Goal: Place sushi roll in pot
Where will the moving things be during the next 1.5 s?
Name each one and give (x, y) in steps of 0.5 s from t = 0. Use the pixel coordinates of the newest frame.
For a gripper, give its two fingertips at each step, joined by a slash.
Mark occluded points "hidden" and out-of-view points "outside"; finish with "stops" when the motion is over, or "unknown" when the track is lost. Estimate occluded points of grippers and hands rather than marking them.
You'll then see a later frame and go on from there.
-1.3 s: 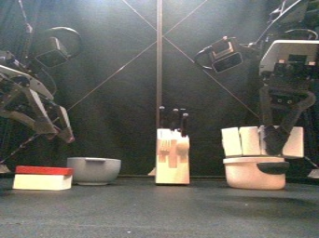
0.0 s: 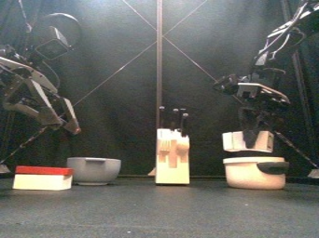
right gripper: (250, 149)/(254, 147) (250, 152)/(255, 150) (250, 154)/(257, 153) (250, 155)/(260, 155)

